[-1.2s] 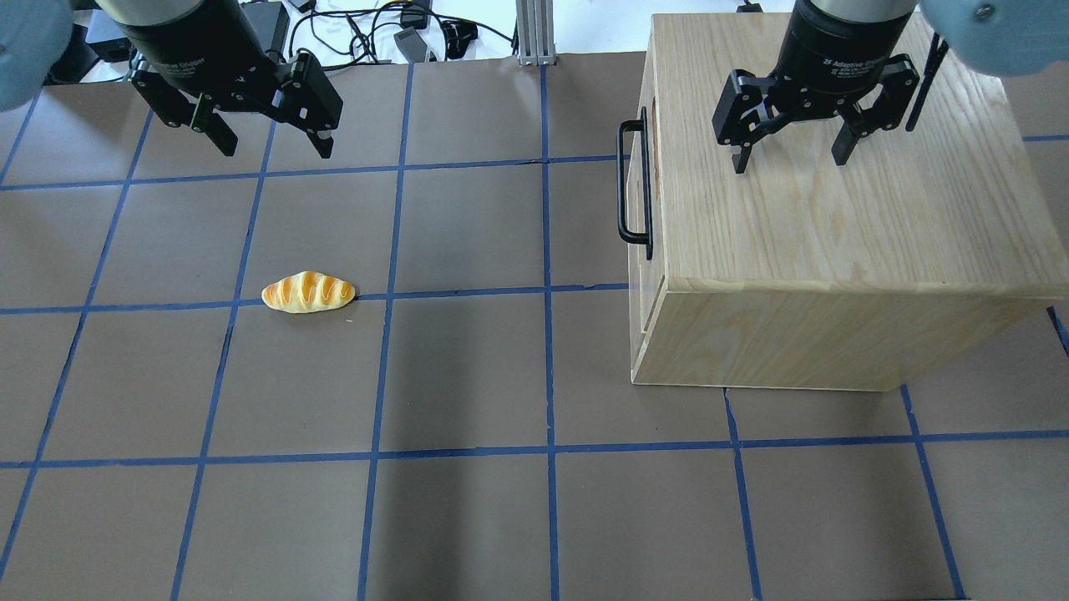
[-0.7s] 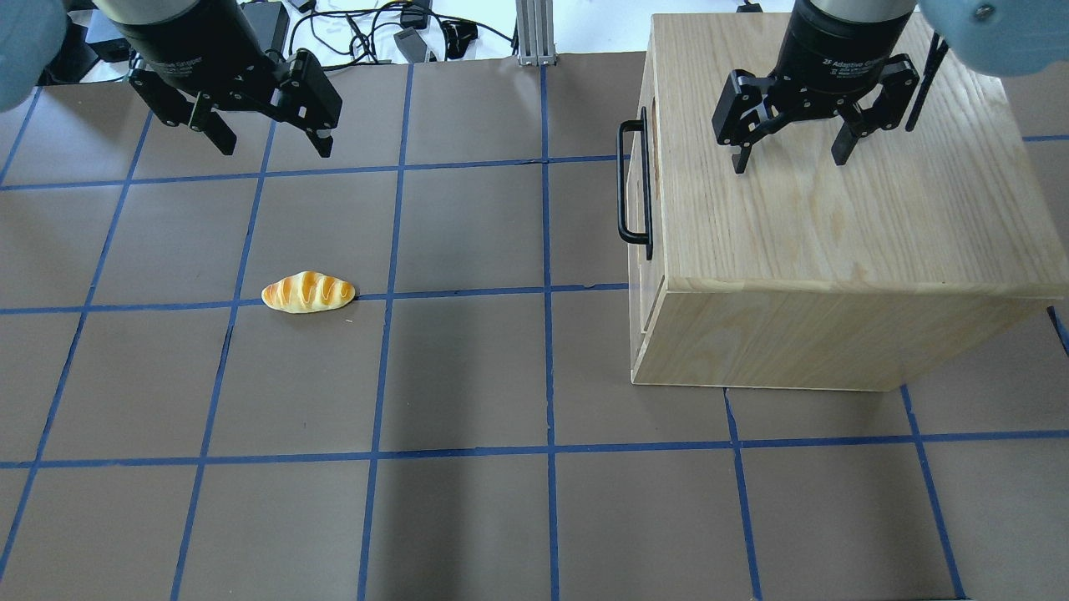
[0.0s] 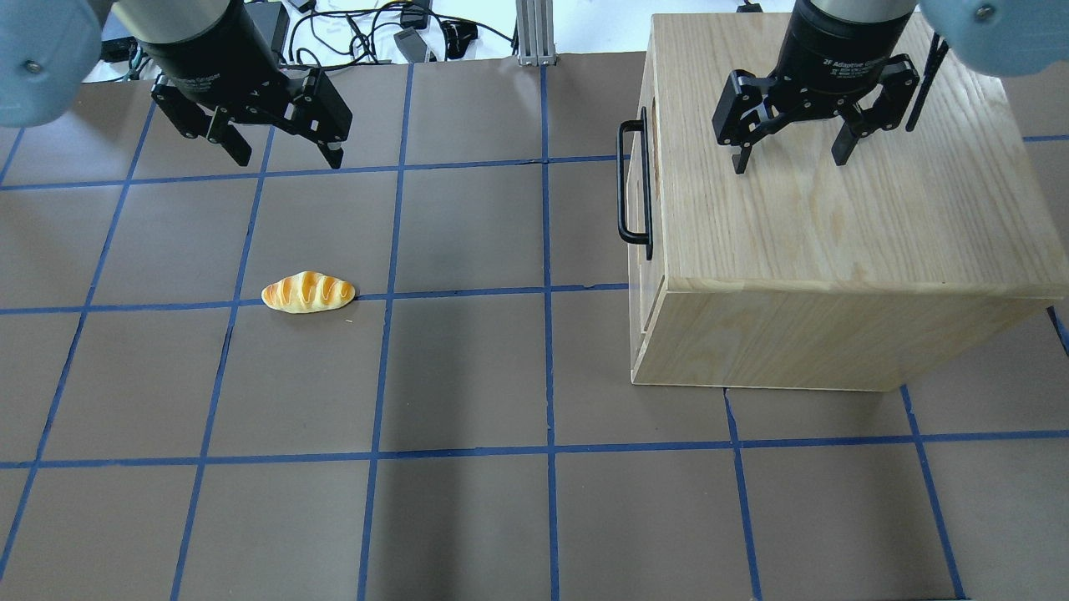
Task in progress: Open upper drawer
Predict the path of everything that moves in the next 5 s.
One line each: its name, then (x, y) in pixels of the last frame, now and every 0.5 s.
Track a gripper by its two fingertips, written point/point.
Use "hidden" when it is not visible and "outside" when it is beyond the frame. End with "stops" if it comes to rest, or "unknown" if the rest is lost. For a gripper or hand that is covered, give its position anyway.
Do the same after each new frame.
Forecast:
wooden drawer with black handle: (760, 180) (760, 180) (760, 180) (760, 180) (760, 180) (760, 180) (760, 180) (760, 180) (754, 180) (740, 180) (715, 180)
robot's left gripper: (251, 158)/(336, 160) (268, 151)/(350, 150) (401, 142)/(469, 124) (497, 163)/(562, 141) (540, 177)/(606, 154) (554, 185)/(621, 163) (562, 192)/(629, 170) (561, 203)/(627, 182) (559, 202)/(625, 183) (547, 195)/(614, 181) (519, 185)/(585, 174)

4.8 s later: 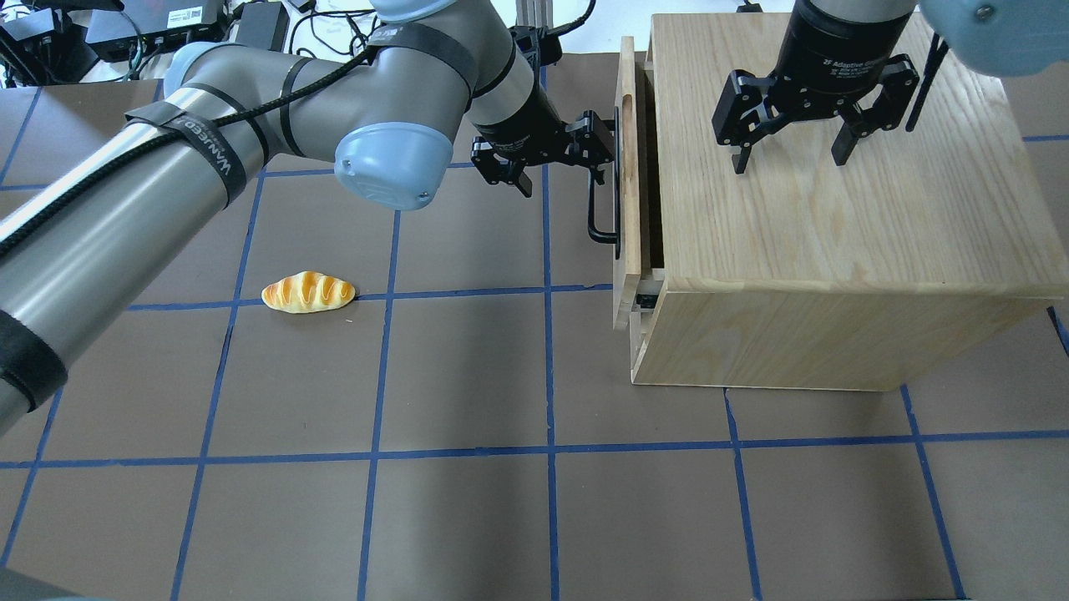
wooden drawer with black handle: (732, 180) (698, 180) (660, 180) (615, 180) (594, 180) stops
robot's left gripper: (536, 192)/(602, 180) (506, 180)/(572, 169) (472, 178)/(537, 168) (427, 182)/(490, 172) (394, 179)/(458, 165) (380, 179)/(443, 167) (336, 164)/(403, 150) (227, 136)/(312, 130) (209, 142)/(299, 139) (213, 145)/(303, 142) (214, 149)/(304, 147)

